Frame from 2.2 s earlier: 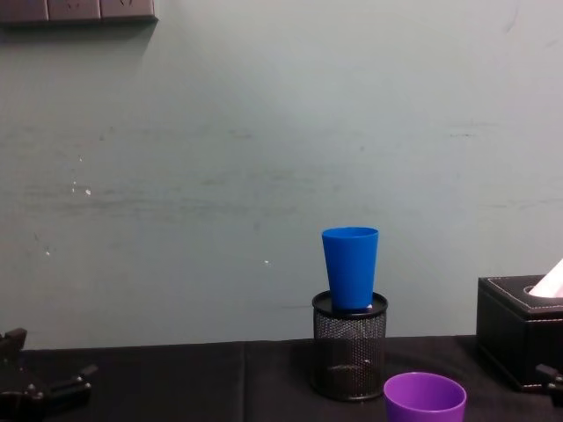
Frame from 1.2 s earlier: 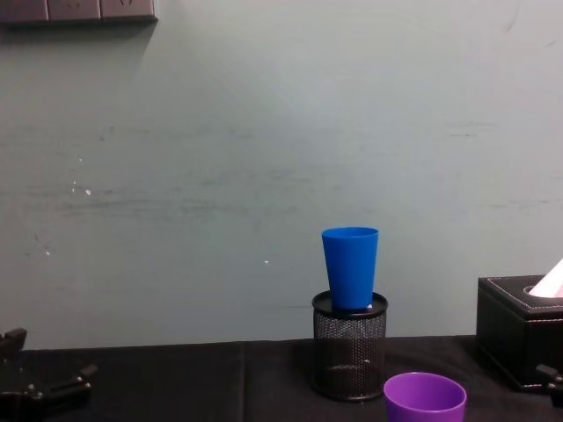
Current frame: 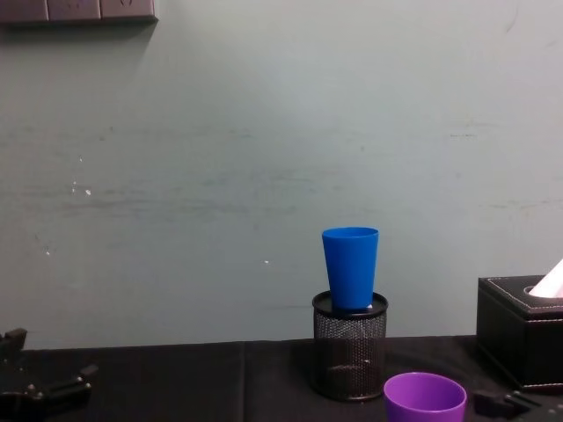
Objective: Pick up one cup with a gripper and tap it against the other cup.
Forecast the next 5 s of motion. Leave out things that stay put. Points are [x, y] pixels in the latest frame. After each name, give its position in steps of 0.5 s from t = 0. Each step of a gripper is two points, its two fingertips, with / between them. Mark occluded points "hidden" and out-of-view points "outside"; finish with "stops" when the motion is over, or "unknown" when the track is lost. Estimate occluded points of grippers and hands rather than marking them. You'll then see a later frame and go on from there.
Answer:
purple plastic cup: [424, 408] [425, 408] [422, 402] [419, 345] [416, 320] stops
robot's right gripper: outside/[474, 401] [387, 420]/[440, 390] [390, 416]/[433, 393] [384, 321]/[426, 302] [382, 297]/[424, 280] stops

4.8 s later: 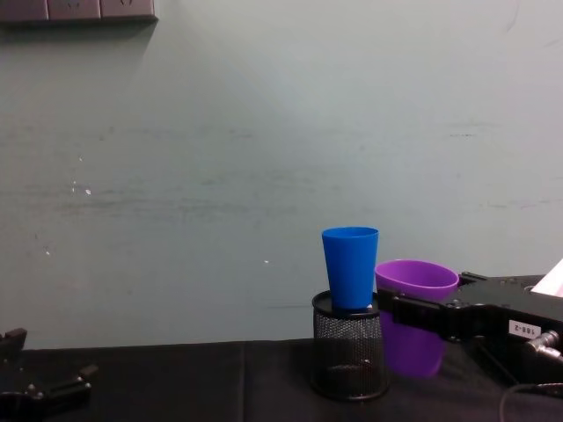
purple plastic cup: [415, 317] [414, 319] [413, 321] [403, 322] [381, 307] [371, 294] [369, 290] [367, 285] stops
robot's right gripper: [382, 297]/[424, 280] [382, 297]/[424, 280] [382, 297]/[424, 280] [369, 306]/[411, 291] [351, 284]/[392, 273] [340, 274]/[380, 265] [334, 266]/[374, 256] stops

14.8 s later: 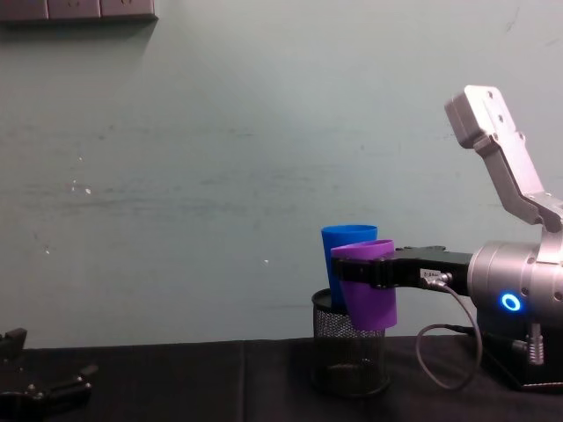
purple plastic cup: [367, 285] [367, 285] [367, 285] [367, 285] [372, 288] [388, 327] [403, 385] [409, 402] [414, 407] stops
robot's right gripper: [336, 265]/[376, 255] [336, 265]/[376, 255] [336, 265]/[376, 255] [336, 265]/[376, 255] [334, 255]/[374, 248] [357, 295]/[399, 285] [362, 394]/[406, 373] [373, 400]/[420, 377] [375, 388]/[437, 362] [456, 311]/[524, 295] [472, 352]/[540, 329]

